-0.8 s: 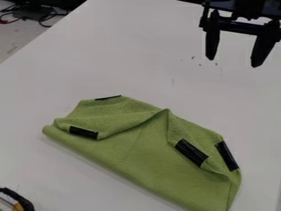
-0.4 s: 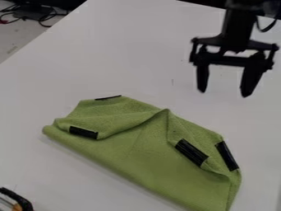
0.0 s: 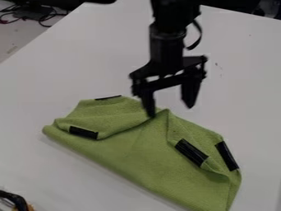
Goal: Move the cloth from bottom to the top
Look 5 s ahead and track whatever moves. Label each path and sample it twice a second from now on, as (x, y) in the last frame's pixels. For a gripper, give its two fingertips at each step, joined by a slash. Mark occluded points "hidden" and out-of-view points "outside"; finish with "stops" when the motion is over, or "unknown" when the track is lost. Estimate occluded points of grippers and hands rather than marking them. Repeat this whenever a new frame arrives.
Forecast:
green cloth: (154, 147) (154, 147) (154, 147) (163, 144) (181, 143) (195, 138) (205, 131) (205, 130) (205, 130) (188, 127) (170, 124)
black robot gripper: (152, 118)/(190, 108) (121, 143)/(149, 123) (117, 163)/(142, 140) (125, 161)/(151, 143) (139, 145)/(168, 134) (152, 128)/(183, 125) (166, 111)/(196, 116) (164, 108)/(190, 118) (163, 109)/(187, 120) (147, 109)/(170, 119) (130, 108)/(153, 119)

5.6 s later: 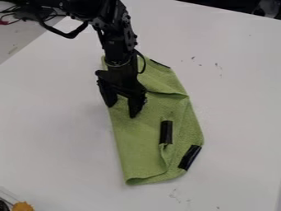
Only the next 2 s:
green cloth: (150, 120) (139, 126) (129, 132) stops
black robot gripper: (110, 107)/(132, 118) (103, 98)/(128, 108) (97, 89)/(124, 98) (112, 86)/(145, 92) (121, 84)/(157, 88)

